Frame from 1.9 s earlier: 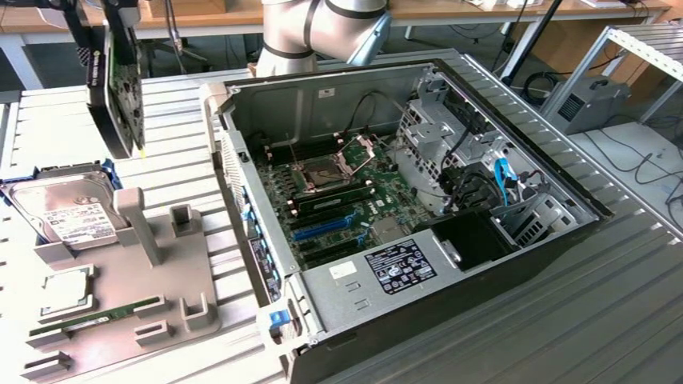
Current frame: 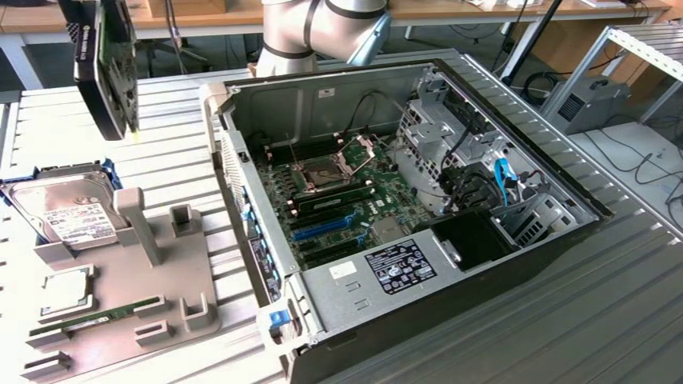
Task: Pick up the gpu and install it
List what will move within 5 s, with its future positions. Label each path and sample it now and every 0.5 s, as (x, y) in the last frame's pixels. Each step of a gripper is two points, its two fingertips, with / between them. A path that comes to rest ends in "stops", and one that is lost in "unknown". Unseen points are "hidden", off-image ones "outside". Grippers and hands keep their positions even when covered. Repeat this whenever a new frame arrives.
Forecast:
black graphics card: (108, 66) (105, 59) (101, 51) (99, 46) (97, 41) (95, 36) (96, 39) (99, 55) (134, 72) (174, 87) (193, 96)
gripper: (119, 40)/(91, 41) (117, 32)/(88, 33) (114, 24)/(85, 25) (112, 16)/(82, 18) (109, 11)/(79, 12) (108, 7)/(78, 8) (108, 8)/(78, 10) (114, 30)/(83, 32) (141, 51)/(111, 53) (189, 67)/(162, 69) (210, 79)/(185, 81)

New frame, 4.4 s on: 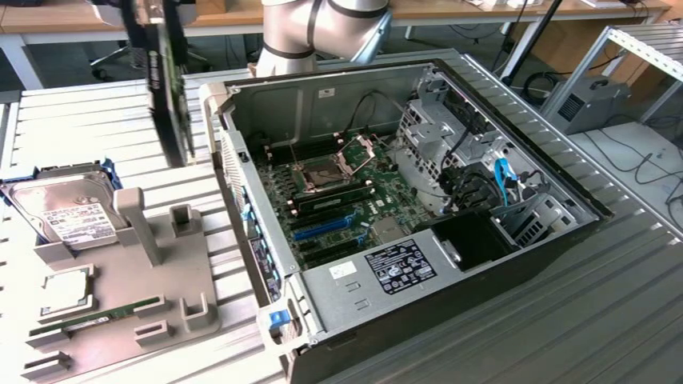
black graphics card: (170, 85) (189, 94) (208, 103) (227, 113) (246, 122) (254, 130) (261, 140) (269, 149) (277, 158) (283, 165) (289, 172)
gripper: (181, 64)/(153, 66) (206, 77)/(181, 79) (225, 87)/(201, 90) (240, 96)/(217, 99) (253, 105)/(231, 107) (260, 113)/(239, 116) (268, 125)/(249, 127) (275, 133)/(255, 136) (279, 141)/(261, 144) (286, 149)/(268, 152) (292, 155)/(275, 158)

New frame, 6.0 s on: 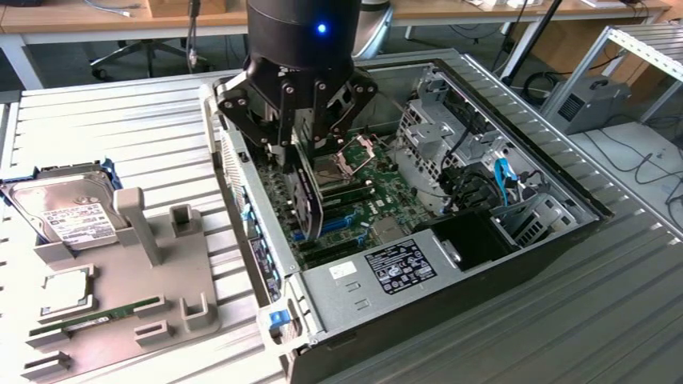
black graphics card: (301, 185) (299, 180) (297, 175) (295, 170) (298, 169) (303, 169) (308, 169) (313, 169) (318, 169) (325, 168) (331, 167)
gripper: (305, 164)/(289, 167) (303, 159)/(288, 161) (298, 149)/(283, 151) (298, 149)/(283, 151) (298, 149)/(283, 152) (301, 149)/(286, 152) (306, 150)/(291, 153) (314, 150)/(299, 153) (320, 150)/(306, 152) (328, 149)/(314, 152) (334, 148)/(320, 151)

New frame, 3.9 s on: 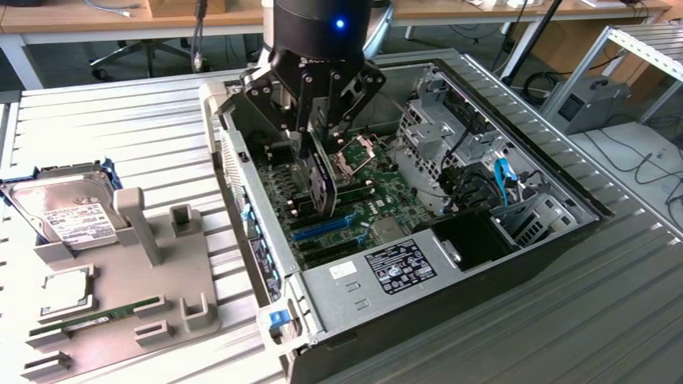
black graphics card: (317, 170) (323, 169) (330, 168) (336, 167) (343, 165) (350, 164) (357, 163) (363, 162) (368, 161) (374, 160) (379, 159)
gripper: (319, 150)/(305, 153) (326, 149)/(312, 152) (333, 148)/(319, 151) (338, 148)/(325, 150) (345, 147)/(331, 149) (351, 146)/(338, 148) (357, 145)/(344, 147) (363, 144)/(350, 147) (368, 144)/(356, 146) (373, 143)/(361, 145) (379, 142)/(367, 144)

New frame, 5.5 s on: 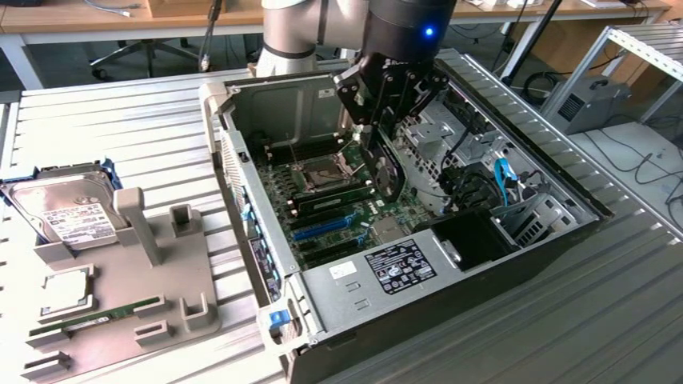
black graphics card: (383, 159) (388, 158) (394, 156) (400, 155) (407, 155) (411, 154) (416, 153) (420, 153) (424, 152) (427, 152) (430, 151)
gripper: (384, 141)/(372, 144) (388, 141)/(376, 143) (393, 140)/(382, 142) (400, 139)/(389, 141) (406, 138)/(395, 140) (411, 137)/(400, 139) (415, 136)/(404, 138) (419, 136)/(409, 138) (423, 135)/(412, 137) (427, 135)/(416, 137) (431, 134)/(420, 136)

